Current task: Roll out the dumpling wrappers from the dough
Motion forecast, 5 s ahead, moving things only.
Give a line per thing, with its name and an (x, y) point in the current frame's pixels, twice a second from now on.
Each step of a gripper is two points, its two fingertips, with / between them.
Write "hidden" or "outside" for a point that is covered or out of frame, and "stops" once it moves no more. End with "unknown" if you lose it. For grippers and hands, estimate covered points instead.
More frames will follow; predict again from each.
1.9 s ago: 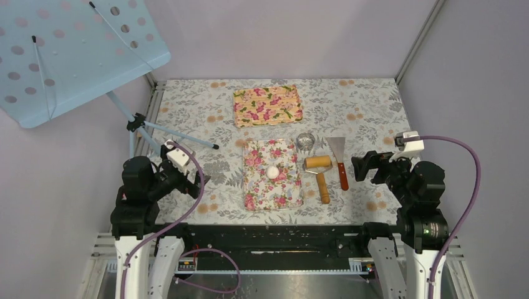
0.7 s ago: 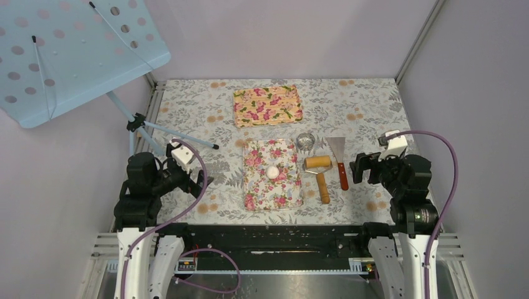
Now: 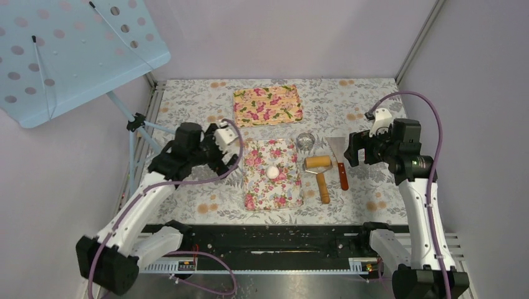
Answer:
wooden dough roller: (320, 175) (320, 175) (320, 175) (320, 175) (320, 175) (320, 175) (320, 174) (322, 159) (318, 157) (307, 163) (299, 167)
robot's left gripper: (223, 145)/(238, 165) (224, 147)/(240, 164) (219, 146)/(235, 164) (215, 151)/(232, 168) (213, 150)/(231, 166) (213, 149)/(231, 166) (213, 150)/(231, 166) (232, 139)/(246, 157) (281, 158)/(285, 172) (288, 165)/(292, 178) (291, 162)/(296, 173)
robot's right gripper: (345, 154)/(367, 147) (343, 161)/(363, 156) (327, 171)/(343, 163) (322, 181)/(336, 173) (322, 188)/(335, 180) (323, 191)/(332, 184) (327, 190)/(331, 187) (334, 172)/(338, 167) (328, 171)/(331, 166) (320, 174)/(323, 168) (312, 176)/(315, 170)

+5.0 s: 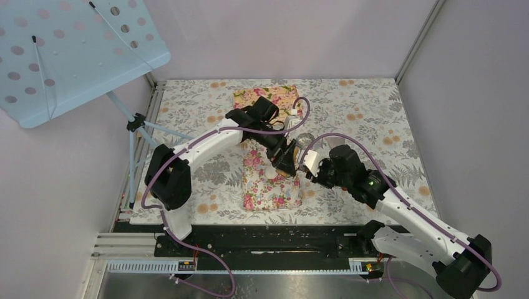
wooden dough roller: (298, 167) (298, 165) (274, 111) (271, 106) (272, 110) (278, 114) (279, 114) (280, 115) (282, 117) (288, 130) (292, 144)
robot's left gripper: (291, 163)/(296, 174) (291, 167)/(293, 171) (273, 121)/(275, 126) (270, 118)/(269, 124) (271, 122)/(269, 128) (279, 126)/(278, 130) (280, 125)/(280, 129) (282, 127)/(282, 131) (282, 128)/(282, 132) (260, 102)/(261, 111) (225, 118)/(241, 124)
robot's right gripper: (312, 175)/(315, 169) (311, 172)/(315, 161) (302, 151)/(318, 129) (292, 133)/(297, 116) (287, 118)/(287, 111) (286, 114)/(287, 110) (287, 112)/(288, 111) (287, 111)/(289, 109) (288, 111)/(288, 110) (290, 120)/(292, 118) (291, 140)/(295, 135)

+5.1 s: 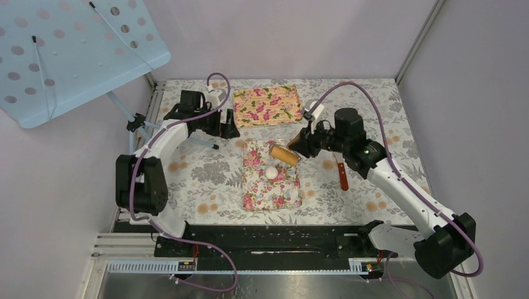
wooden dough roller: (292, 148) (289, 154) (287, 159) (282, 161) (275, 157) stops
white tray with pink flowers: (272, 174) (272, 174) (272, 174) (268, 177) (259, 182) (259, 181) (264, 175) (267, 171) stops
white dough piece: (272, 173) (272, 173) (272, 173) (269, 174) (261, 179) (261, 177) (264, 171) (266, 168) stops
robot's left gripper: (224, 129)/(240, 134) (233, 148)/(247, 153) (238, 153)/(248, 157) (243, 153)/(245, 154) (242, 153)/(242, 153) (241, 152)/(241, 152) (242, 148)/(243, 148) stops
robot's right gripper: (289, 145)/(293, 140) (288, 157)/(291, 151) (282, 164)/(285, 158) (275, 162)/(278, 156) (269, 161)/(272, 155) (266, 155)/(270, 149) (266, 160)/(269, 153) (264, 158)/(266, 152) (263, 158)/(266, 152) (263, 160)/(265, 154) (263, 166)/(264, 159)

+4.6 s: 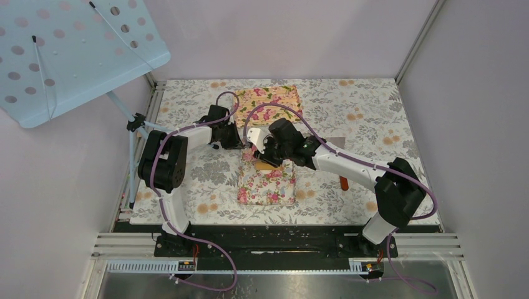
robot's right gripper: (263, 161)/(264, 155) (264, 170)/(265, 163) (271, 169)/(272, 162) (264, 163)/(266, 156) (266, 168)/(267, 162) (260, 153)/(263, 146) (261, 164)/(263, 157) (259, 147)/(262, 141) (260, 152)/(262, 146) (259, 155)/(261, 149) (258, 157)/(260, 151)

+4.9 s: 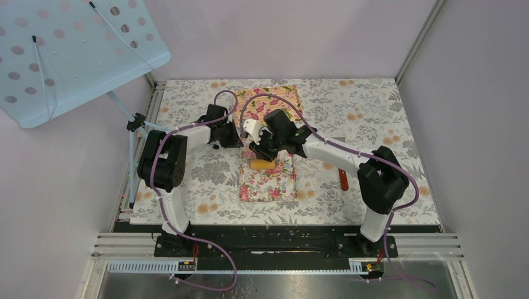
wooden dough roller: (264, 154) (265, 152) (266, 151) (267, 151) (268, 156) (271, 154) (268, 146) (268, 147) (268, 146) stops
robot's right gripper: (258, 157)/(260, 151) (260, 163)/(261, 157) (263, 151)/(265, 145) (261, 152)/(263, 146) (261, 158)/(263, 153) (266, 154)/(268, 148) (262, 147)/(264, 142) (261, 151)/(264, 145) (262, 146)/(266, 142) (264, 142)/(268, 139) (266, 141)/(270, 138)

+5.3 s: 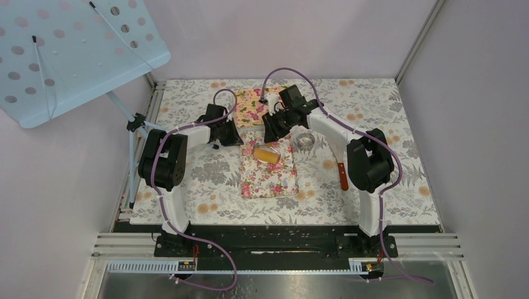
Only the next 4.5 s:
wooden dough roller: (271, 142) (271, 143) (270, 143) (269, 146) (267, 156) (269, 162) (273, 141) (273, 140) (273, 145) (274, 150)
robot's right gripper: (266, 141)/(270, 138) (266, 142)/(270, 139) (266, 144)/(269, 141) (264, 145)/(268, 142) (263, 150)/(266, 146) (264, 165)/(267, 162) (269, 141)/(272, 136) (267, 143)/(269, 137) (268, 146)/(269, 139) (269, 151)/(270, 145)

